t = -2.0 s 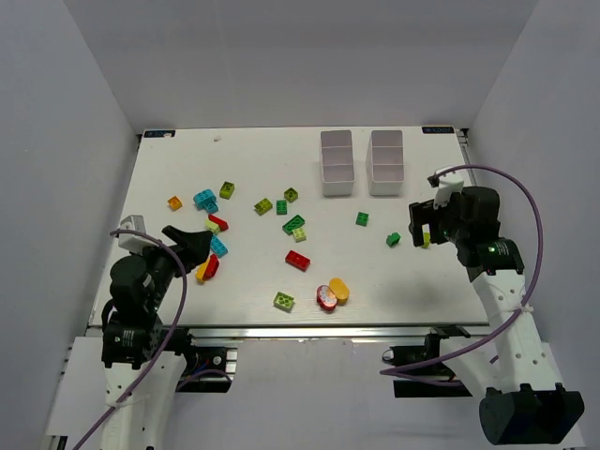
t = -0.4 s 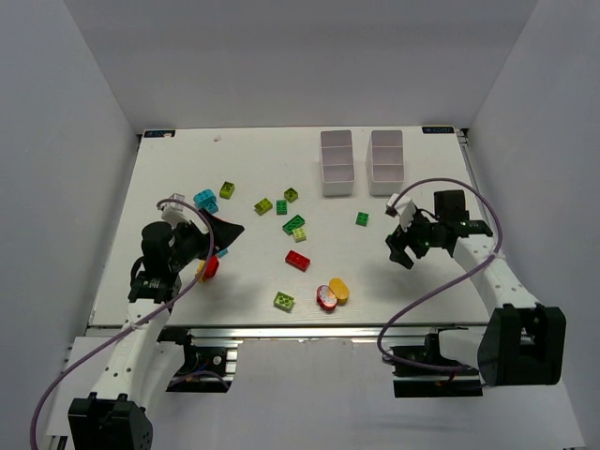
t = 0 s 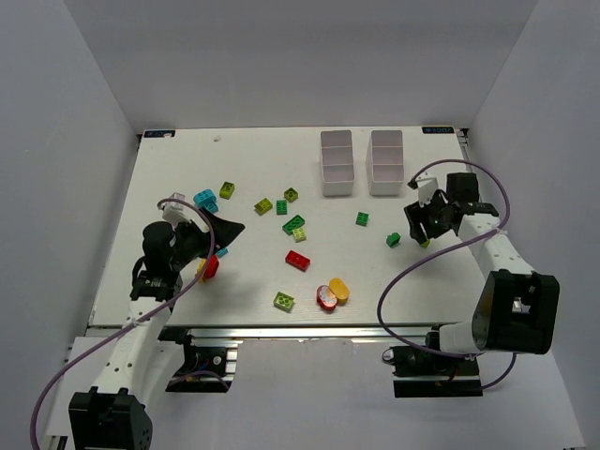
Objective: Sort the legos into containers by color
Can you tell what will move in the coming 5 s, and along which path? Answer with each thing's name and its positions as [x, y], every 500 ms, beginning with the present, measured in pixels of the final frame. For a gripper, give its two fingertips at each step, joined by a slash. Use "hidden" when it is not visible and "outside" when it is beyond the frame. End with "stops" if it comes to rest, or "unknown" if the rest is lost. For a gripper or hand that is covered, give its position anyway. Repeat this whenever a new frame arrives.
lime green brick: [425, 240] [425, 240] [426, 241] hidden [388, 149] hidden hidden hidden hidden hidden hidden
robot's right gripper: [411, 235]/[428, 225] [419, 234]/[436, 233] [423, 239]/[432, 239] [408, 187]/[414, 184] [385, 147]/[390, 146] [383, 144]/[389, 143] [382, 149]/[393, 147] [370, 177]/[383, 158] [380, 226]/[395, 210] [385, 239]/[401, 228] [389, 239]/[397, 234]

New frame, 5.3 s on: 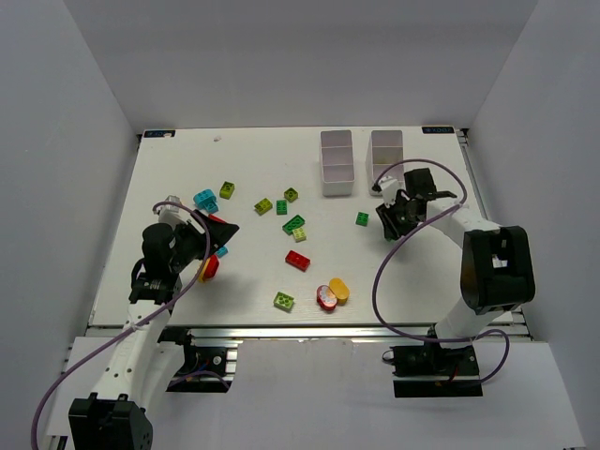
small dark green brick: [362, 218] [362, 218] [362, 218] [362, 218] [362, 218] [362, 218] [362, 218] [362, 218] [361, 219] [362, 196] [368, 148]
robot's right gripper: [387, 236]/[394, 230] [378, 162]/[387, 157] [382, 131]/[392, 129] [382, 131]/[392, 130] [376, 133]/[397, 130] [373, 146]/[395, 134] [352, 198]/[361, 185] [350, 228]/[366, 209] [351, 224]/[360, 205] [359, 228]/[365, 215] [356, 207]/[360, 199]

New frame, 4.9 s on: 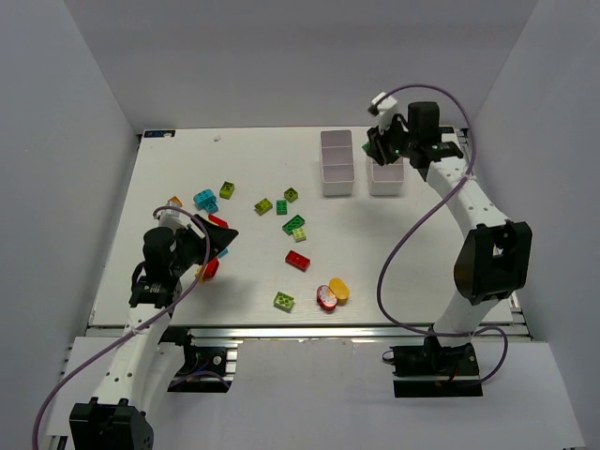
small dark green brick: [281, 207] [281, 207] [281, 207] [281, 207] [281, 207] [281, 207] hidden [284, 207] hidden [320, 218] [322, 222]
long dark green brick: [293, 224] [293, 224] [293, 224] [293, 224] [293, 224] [293, 224] [293, 224] [294, 224] [296, 228] [300, 238] hidden
pale lime square brick: [299, 234] [299, 234] [299, 234] [299, 234] [299, 234] [299, 234] [299, 234] [299, 234] [300, 238] [303, 249] [303, 249]
robot's left gripper: [223, 241]/[236, 231] [223, 242]/[237, 232] [224, 242]/[237, 232] [231, 236]/[242, 228] [268, 210]/[284, 205] [268, 212]/[285, 212] [272, 215]/[288, 216] [279, 209]/[289, 209] [289, 221]/[299, 222] [315, 224]/[322, 229] [318, 227]/[325, 232]
robot's right gripper: [368, 152]/[376, 146] [384, 134]/[393, 132] [382, 139]/[394, 138] [377, 140]/[397, 134] [364, 197]/[372, 179] [366, 212]/[375, 193] [366, 211]/[375, 192] [366, 211]/[375, 192] [343, 221]/[352, 215] [326, 211]/[337, 214] [319, 215]/[328, 219]

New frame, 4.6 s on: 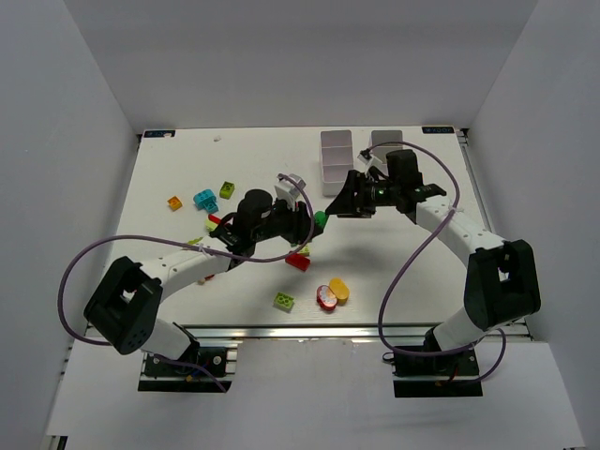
small dark green brick: [321, 219] [322, 223] [345, 178] [372, 141] hidden hidden hidden hidden hidden hidden hidden
robot's left gripper: [315, 224]/[323, 229] [318, 227]/[325, 232] [318, 225]/[326, 230] [307, 223]/[322, 229] [291, 224]/[309, 226] [285, 229]/[303, 229] [283, 228]/[301, 227] [281, 227]/[298, 225] [284, 231]/[304, 234] [297, 224]/[313, 238] [298, 233]/[306, 242]
robot's right gripper: [325, 211]/[337, 214] [319, 215]/[328, 219] [321, 220]/[324, 222] [339, 180]/[343, 181] [375, 135]/[380, 133] [382, 133]/[387, 130] [380, 134]/[386, 131] [376, 138]/[392, 129] [370, 185]/[380, 158] [369, 217]/[375, 189] [367, 212]/[375, 186]

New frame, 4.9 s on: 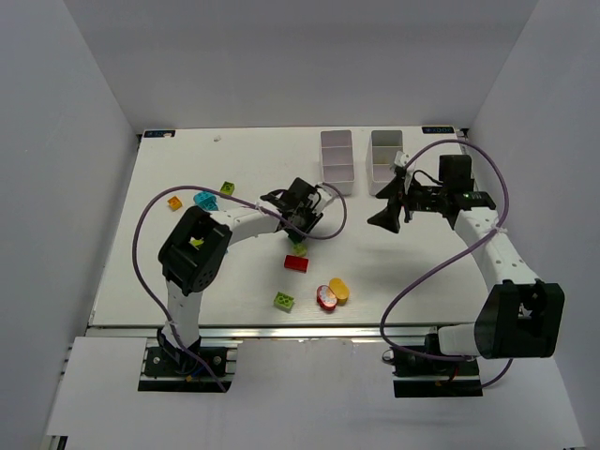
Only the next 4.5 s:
long dark green brick: [297, 235] [313, 223] [329, 211] [333, 203] [331, 202] hidden hidden [378, 143] hidden hidden
robot's left gripper: [297, 230]/[304, 236] [318, 214]/[325, 214] [329, 211]/[333, 205] [331, 206]/[335, 199] [330, 206]/[333, 199] [312, 206]/[322, 188] [245, 199]/[261, 180] [226, 218]/[246, 200] [223, 222]/[243, 205] [222, 225]/[243, 208]
robot's right gripper: [367, 219]/[376, 196] [355, 220]/[369, 213] [335, 218]/[353, 208] [325, 213]/[343, 207] [326, 209]/[333, 207] [334, 200]/[338, 198] [386, 139]/[389, 135] [387, 141]/[389, 137] [391, 139]/[393, 135] [389, 143]/[394, 130]

